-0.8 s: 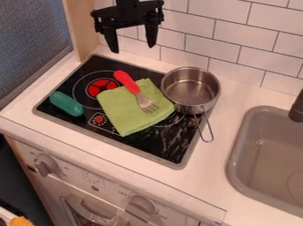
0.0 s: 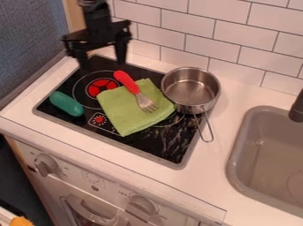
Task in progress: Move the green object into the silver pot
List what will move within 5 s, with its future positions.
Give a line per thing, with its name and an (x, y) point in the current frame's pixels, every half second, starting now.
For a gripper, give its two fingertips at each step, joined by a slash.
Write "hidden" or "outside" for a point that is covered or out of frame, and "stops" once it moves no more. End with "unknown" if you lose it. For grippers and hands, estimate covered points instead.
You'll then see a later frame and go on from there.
green toy cucumber: (66, 104) (66, 104) (66, 104) (69, 103) (72, 102) (84, 86) (135, 46) (167, 67) (186, 88) (183, 94) (180, 94)
black robot gripper: (85, 69)/(121, 64) (66, 89)/(99, 74) (54, 107)/(86, 83) (60, 109)/(84, 92) (66, 111)/(82, 100) (77, 94)/(92, 84) (127, 53)/(144, 49) (158, 72)/(177, 70) (176, 91)/(196, 91) (169, 95)/(194, 94) (165, 75)/(196, 73)

